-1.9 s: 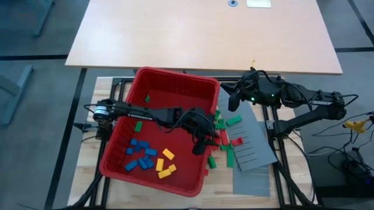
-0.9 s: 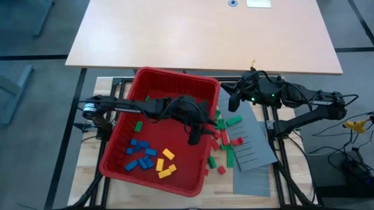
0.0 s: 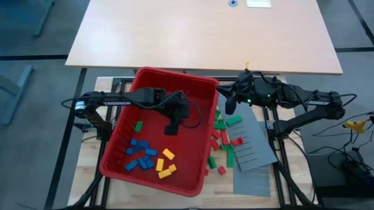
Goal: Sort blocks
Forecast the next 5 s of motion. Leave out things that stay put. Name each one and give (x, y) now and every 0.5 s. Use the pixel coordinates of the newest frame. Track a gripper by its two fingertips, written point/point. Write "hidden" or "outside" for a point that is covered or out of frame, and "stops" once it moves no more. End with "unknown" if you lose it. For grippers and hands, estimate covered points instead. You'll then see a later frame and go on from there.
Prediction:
left gripper: (183, 121)/(185, 113) (177, 122)/(178, 115) (179, 118)/(179, 112) (180, 118)/(180, 113) (175, 121)/(176, 116) (177, 112)/(177, 108) (182, 108)/(182, 104) (187, 109)/(187, 104) (192, 110)/(193, 105) (192, 111)/(193, 105) (191, 113)/(192, 105)
right gripper: (216, 89)/(216, 86) (209, 91)/(210, 90) (207, 91)/(208, 89) (207, 91)/(208, 89) (207, 90)/(208, 89) (206, 91)/(207, 89) (207, 92)/(207, 90) (208, 92)/(208, 89) stops

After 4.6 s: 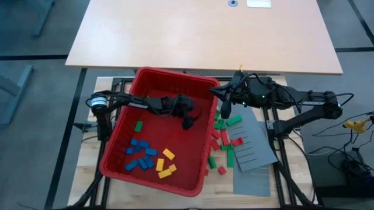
small red block: (195, 117) (195, 117) hidden hidden hidden hidden hidden (196, 111) (207, 118) (218, 125) (217, 140)
left gripper: (192, 111)/(192, 105) (191, 113)/(192, 105) (193, 116)/(195, 108) (195, 118)/(196, 110) (196, 119)/(197, 112) (195, 118)/(196, 112) (193, 114)/(194, 107) (196, 115)/(197, 108) (207, 122)/(208, 114) (219, 129)/(220, 121) (220, 133)/(222, 123)
right gripper: (209, 90)/(210, 89) (209, 90)/(210, 89) (209, 90)/(210, 89) (209, 90)/(210, 89) (210, 90)/(210, 89) (210, 90)/(210, 89) (210, 90)/(210, 88) (212, 88)/(212, 86) (216, 84)/(217, 81) (221, 80)/(222, 77) (222, 79)/(223, 76)

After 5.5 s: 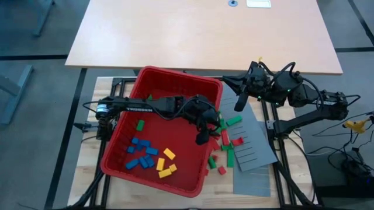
small red block: (214, 157) (220, 162) (223, 164) stops
yellow rectangular block: (169, 154) (169, 154) (169, 154) (169, 154) (169, 154) (169, 154) (169, 154) (169, 154) (170, 154) (173, 150) (175, 139)
left gripper: (220, 136)/(221, 125) (203, 128)/(205, 117) (189, 124)/(191, 114) (178, 123)/(180, 114) (172, 123)/(173, 114) (160, 130)/(161, 120) (160, 148)/(163, 139) (165, 153)/(170, 145) (167, 156)/(172, 149) (171, 152)/(173, 147) (174, 142)/(175, 135)

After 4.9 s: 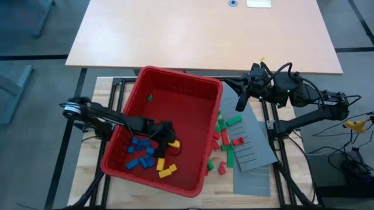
yellow rectangular block: (174, 143) (179, 121) (202, 119) (221, 132) (221, 135) (216, 151) (214, 154) stops
left gripper: (172, 146)/(174, 140) (178, 126)/(176, 117) (201, 124)/(199, 114) (219, 136)/(220, 127) (219, 138)/(220, 126) (215, 128)/(217, 117) (188, 104)/(189, 95) (172, 94)/(172, 86) (167, 96)/(166, 88) (163, 100)/(162, 93) (160, 104)/(159, 96)

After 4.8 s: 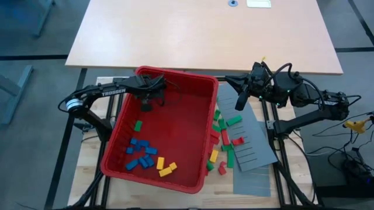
left gripper: (161, 103)/(160, 95) (159, 105)/(159, 97) (159, 105)/(160, 96) (161, 105)/(161, 96) (167, 107)/(167, 98) (170, 107)/(172, 99) (165, 105)/(166, 97) (160, 100)/(160, 92) (167, 110)/(168, 103) (173, 120)/(176, 113) (171, 108)/(173, 101)

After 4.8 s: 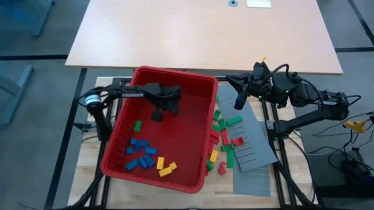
red plastic bin: (162, 129) (160, 125) (159, 123) stops
left gripper: (174, 115)/(176, 108) (168, 99)/(169, 91) (165, 99)/(165, 90) (160, 101)/(163, 94) (157, 101)/(161, 94) (159, 105)/(163, 99) (163, 110)/(166, 104) (160, 106)/(164, 99) (159, 103)/(162, 97) (162, 109)/(166, 103) (164, 113)/(168, 107)

